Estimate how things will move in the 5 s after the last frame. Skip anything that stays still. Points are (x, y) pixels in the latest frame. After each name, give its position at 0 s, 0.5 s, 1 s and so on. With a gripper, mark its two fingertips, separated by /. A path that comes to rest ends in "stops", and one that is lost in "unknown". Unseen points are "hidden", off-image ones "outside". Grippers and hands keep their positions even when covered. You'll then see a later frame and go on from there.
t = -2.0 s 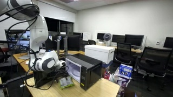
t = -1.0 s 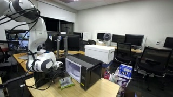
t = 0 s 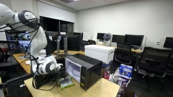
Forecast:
green and silver food bag: (66, 82) (67, 81) (68, 80) (68, 80) (68, 80) (68, 80) (69, 78) (68, 72) (69, 70) (71, 71) (74, 72)
gripper: (65, 80)/(58, 84) (69, 78)/(63, 82) (70, 78)/(66, 80) (69, 77)/(67, 79) (69, 77)/(67, 78) (69, 76)/(67, 77) (70, 74)/(68, 75) (69, 68)/(67, 69) (69, 65)/(67, 67) (72, 67)/(70, 68) (73, 69)/(72, 70)

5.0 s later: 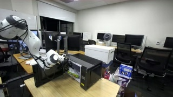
green and silver food bag: (74, 72) (75, 73) (77, 74) (77, 75) (76, 75) stops
gripper: (73, 69)/(72, 70) (77, 70)/(76, 72) (79, 72)/(76, 75) (81, 71)/(76, 76) (80, 76)/(75, 81) (78, 79)/(70, 85) (71, 86)/(62, 89) (68, 82)/(60, 81) (65, 81)/(59, 77) (64, 81)/(59, 77) (67, 80)/(61, 76)

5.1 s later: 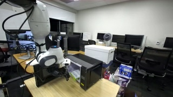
green and silver food bag: (75, 75) (75, 75) (76, 74) (76, 74) (77, 74) (77, 73) (78, 73) stops
gripper: (67, 80)/(62, 76) (68, 80)/(65, 78) (69, 79)/(68, 79) (72, 77)/(72, 77) (72, 78)/(72, 78) (75, 78)/(75, 78) (77, 75)/(77, 75) (78, 73)/(77, 73) (75, 76)/(73, 76) (66, 82)/(61, 81) (63, 76)/(57, 74)

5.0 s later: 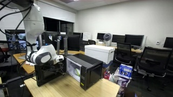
black microwave door: (51, 71) (51, 71) (51, 71) (51, 71) (51, 71) (51, 71) (53, 72) (57, 73) (62, 73) (68, 72) (71, 72)
gripper: (63, 76)/(57, 74) (63, 66)/(56, 65) (58, 64)/(52, 64) (54, 60)/(47, 60) (45, 59)/(38, 60) (42, 62)/(39, 62) (46, 66)/(46, 66) (52, 67)/(52, 67) (60, 66)/(60, 66) (69, 68)/(69, 68) (75, 69)/(75, 69)

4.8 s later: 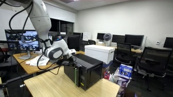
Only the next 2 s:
gripper: (75, 69)/(74, 69) (76, 69)/(76, 69) (74, 72)/(73, 72) (69, 76)/(64, 75) (66, 73)/(61, 70)

